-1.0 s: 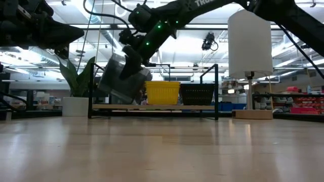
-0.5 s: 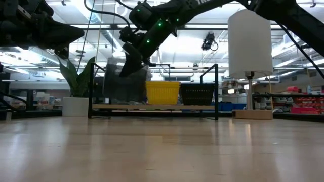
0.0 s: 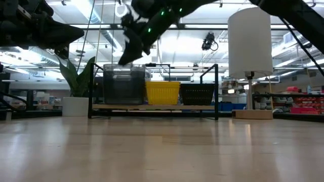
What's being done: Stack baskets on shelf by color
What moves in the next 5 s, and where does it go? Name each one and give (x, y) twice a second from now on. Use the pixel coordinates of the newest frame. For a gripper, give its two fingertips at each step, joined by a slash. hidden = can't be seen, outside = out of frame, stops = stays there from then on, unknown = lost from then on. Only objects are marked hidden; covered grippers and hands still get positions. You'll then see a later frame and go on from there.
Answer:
robot's right gripper: (120, 62)/(122, 62) (143, 28)/(145, 31) (173, 0)/(174, 5) (209, 6)/(208, 12) (236, 5)/(233, 11) (246, 11)/(242, 17) (249, 6)/(245, 12) stops

